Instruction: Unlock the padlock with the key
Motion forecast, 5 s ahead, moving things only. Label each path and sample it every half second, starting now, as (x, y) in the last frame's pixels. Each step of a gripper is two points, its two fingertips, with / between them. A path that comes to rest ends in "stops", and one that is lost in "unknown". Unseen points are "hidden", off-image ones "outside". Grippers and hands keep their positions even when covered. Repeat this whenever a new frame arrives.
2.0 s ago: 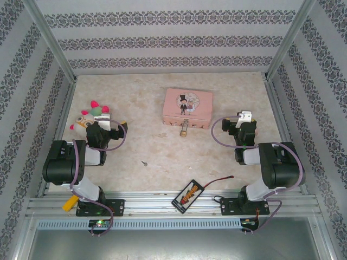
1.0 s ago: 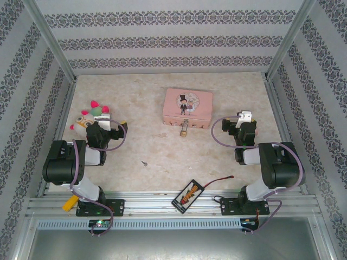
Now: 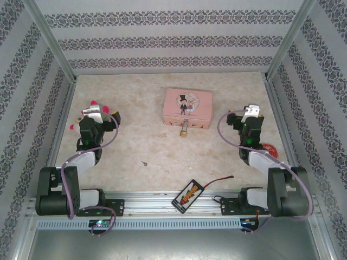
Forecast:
pink tin box: (188, 108) (188, 108) (188, 108) (185, 108) (176, 112) (164, 118) (160, 118) stops
brass padlock: (184, 131) (184, 131) (184, 131) (183, 131) (180, 134) (175, 139) (172, 139) (171, 138) (171, 138) hidden hidden
robot's left gripper: (97, 113)/(115, 112) (125, 109)/(141, 105) (156, 110)/(171, 108) (159, 111)/(170, 109) (150, 121)/(158, 119) (143, 135)/(150, 132) (139, 133)/(148, 129) (140, 132)/(150, 127) (130, 125)/(146, 117) (96, 134)/(111, 121) (91, 141)/(105, 128)
robot's right gripper: (234, 111)/(253, 114) (234, 104)/(252, 111) (215, 110)/(226, 115) (204, 110)/(211, 113) (192, 111)/(197, 113) (182, 116)/(188, 117) (177, 111)/(183, 112) (175, 110)/(186, 111) (186, 110)/(198, 109) (161, 154)/(168, 150) (147, 166)/(153, 161)

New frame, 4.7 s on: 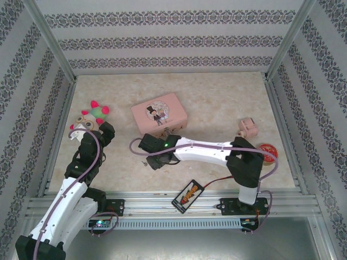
small silver key: (145, 164) hidden hidden hidden hidden hidden hidden hidden (167, 129) (167, 128) hidden
robot's left gripper: (91, 138)/(106, 125) (92, 144)/(106, 130) (93, 145)/(107, 131) (93, 145)/(107, 132) (93, 146)/(107, 132) (93, 146)/(107, 132) (97, 139)/(112, 128) (127, 130)/(139, 122) (158, 122)/(167, 118) (164, 120)/(169, 118) (168, 120)/(168, 120)
robot's right gripper: (154, 162)/(160, 158) (145, 166)/(151, 162) (143, 168)/(149, 163) (145, 166)/(148, 163) (146, 164)/(148, 162) (147, 163)/(147, 163) (155, 153)/(155, 153) (165, 137)/(165, 137) (169, 128)/(169, 128) stops

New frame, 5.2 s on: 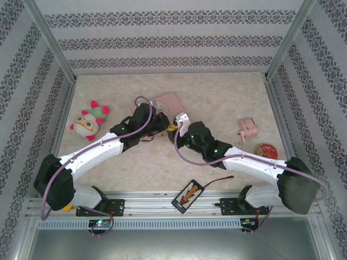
small silver key: hidden hidden hidden (173, 119) (174, 117) (175, 114) (175, 114) (175, 113) stops
robot's left gripper: (168, 121)/(168, 121) (164, 118)/(164, 118) (166, 117)/(166, 117) (170, 114)/(170, 114) (176, 110)/(176, 110) (177, 106)/(177, 106) (177, 105)/(177, 105) (177, 105)/(177, 105) (177, 105)/(177, 106) (176, 103)/(176, 103) (176, 102)/(176, 102)
robot's right gripper: (168, 129)/(170, 128) (174, 125)/(182, 121) (179, 119)/(184, 119) (184, 117)/(188, 116) (178, 118)/(180, 116) (175, 119)/(176, 117) (174, 118)/(175, 116) (175, 117)/(175, 115) stops

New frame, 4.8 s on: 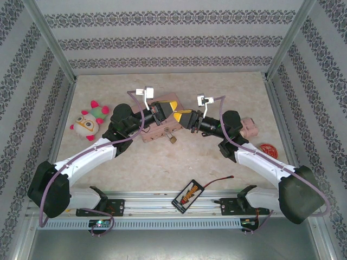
small silver key: (174, 112) (174, 110) (181, 115) (195, 125) (202, 131) (202, 135) (202, 134) (201, 133) (201, 132) (200, 132) (198, 133)
robot's left gripper: (176, 103)/(176, 103) (176, 102)/(176, 102) (160, 100)/(170, 100) (156, 127)/(174, 123) (163, 143)/(179, 138) (167, 141)/(181, 136) (162, 142)/(175, 137) (161, 143)/(173, 139) (163, 140)/(173, 137) (163, 140)/(170, 138) (164, 140)/(169, 138)
robot's right gripper: (174, 115)/(175, 114) (174, 114)/(175, 114) (182, 118)/(182, 119) (201, 129)/(201, 129) (203, 136)/(203, 136) (204, 137)/(204, 137) (203, 137)/(203, 137) (203, 137)/(203, 137) stops

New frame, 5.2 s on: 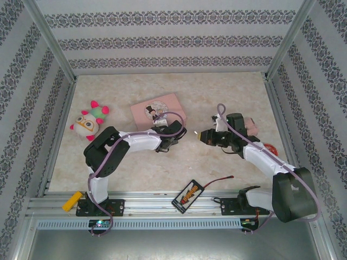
small silver key: (197, 134) (190, 140) (185, 145) (183, 144) (183, 143) stops
robot's left gripper: (164, 140)/(169, 138) (165, 139)/(169, 137) (170, 137)/(174, 135) (176, 135)/(179, 133) stops
robot's right gripper: (198, 137)/(198, 137) (191, 147)/(191, 147) (186, 148)/(186, 148) (185, 146)/(185, 146) (184, 145)/(184, 145) stops

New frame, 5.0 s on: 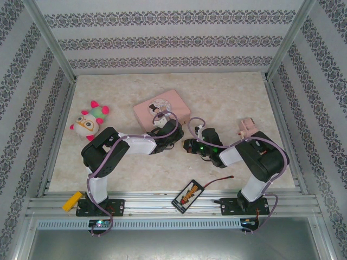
robot's right gripper: (183, 143)/(183, 143) (183, 142)/(183, 142) (184, 139)/(184, 139) (184, 139)/(184, 139) (184, 140)/(184, 140) (185, 140)/(185, 140) (185, 140)/(185, 140) (184, 139)/(184, 139) (183, 137)/(184, 138) (183, 137)/(185, 138) (189, 134)/(192, 136)

